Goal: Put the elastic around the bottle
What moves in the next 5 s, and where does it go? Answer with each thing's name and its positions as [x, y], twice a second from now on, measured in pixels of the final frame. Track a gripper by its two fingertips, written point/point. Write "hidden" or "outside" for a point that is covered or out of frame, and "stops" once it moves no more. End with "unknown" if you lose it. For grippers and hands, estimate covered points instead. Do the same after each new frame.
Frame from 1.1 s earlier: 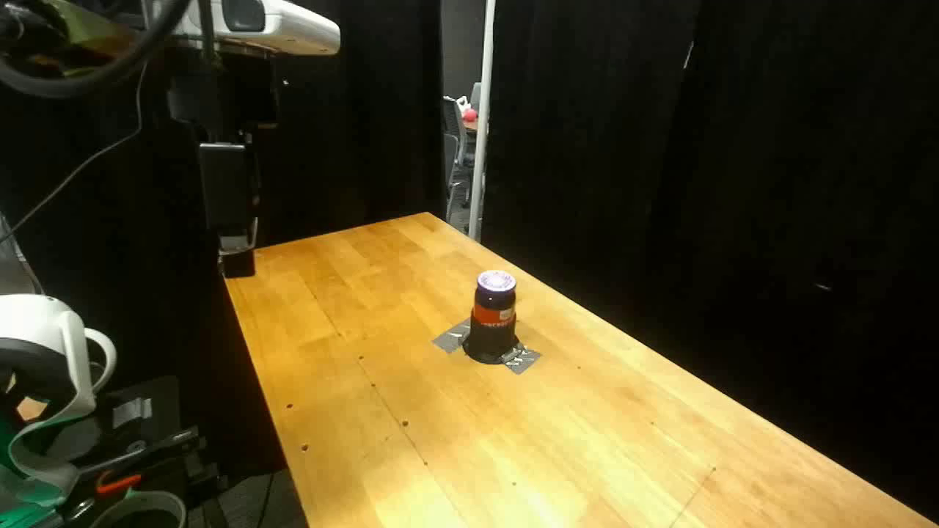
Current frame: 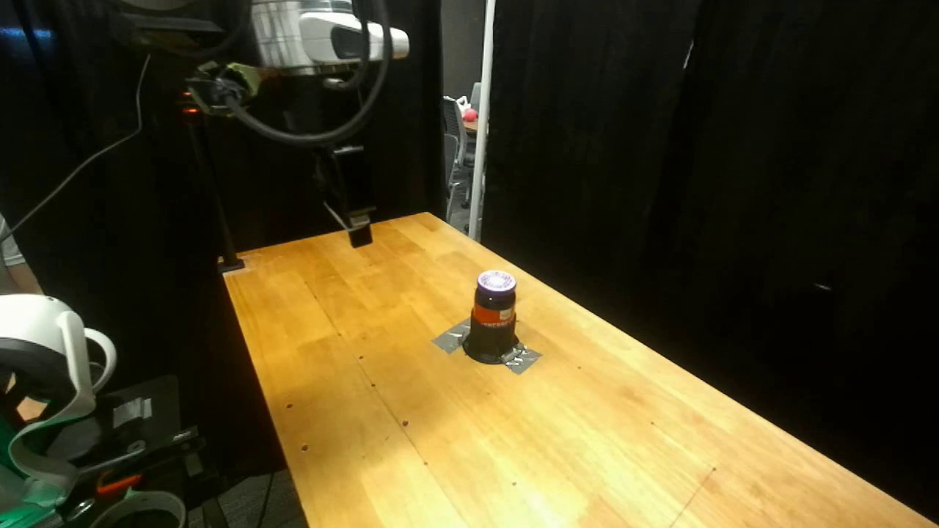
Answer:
thin elastic band: [348, 223] [394, 231] [441, 240] [483, 250] [506, 267] [506, 277] [505, 288] [502, 293] [490, 298] [484, 308] [487, 309]
gripper: [361, 243]/[339, 219] [434, 246]/[398, 225] [474, 259]/[438, 237] [501, 270]/[466, 247] [522, 285]/[487, 261] [527, 296]/[493, 271] [522, 310]/[490, 285] [518, 313]/[485, 287] [502, 318]/[471, 288] [489, 334]/[461, 300] [489, 335]/[462, 303]

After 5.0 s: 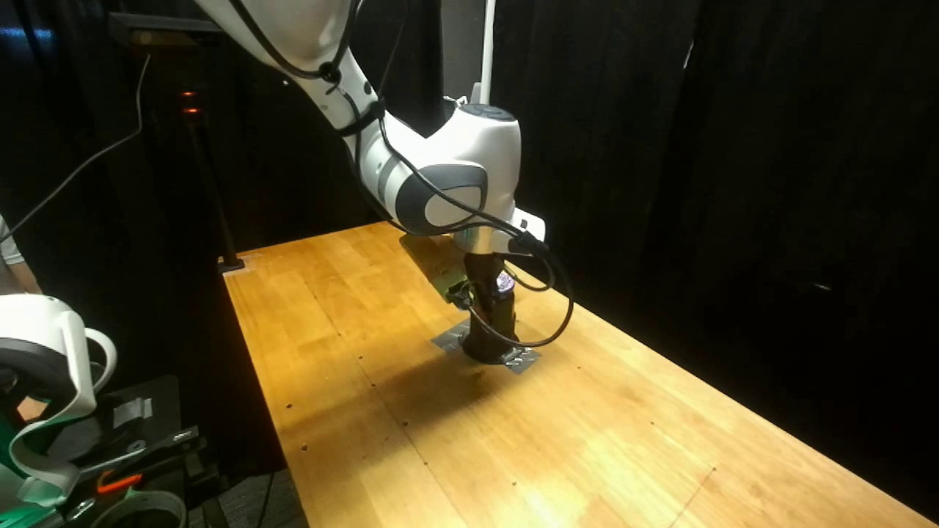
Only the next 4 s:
gripper: [489, 335]/[462, 303] [492, 335]/[468, 303] [491, 330]/[474, 300] [481, 333]/[462, 304] [471, 324]/[438, 299] [468, 309]/[444, 293] [460, 298]/[457, 296] [467, 290]/[464, 287] [477, 290]/[464, 278]

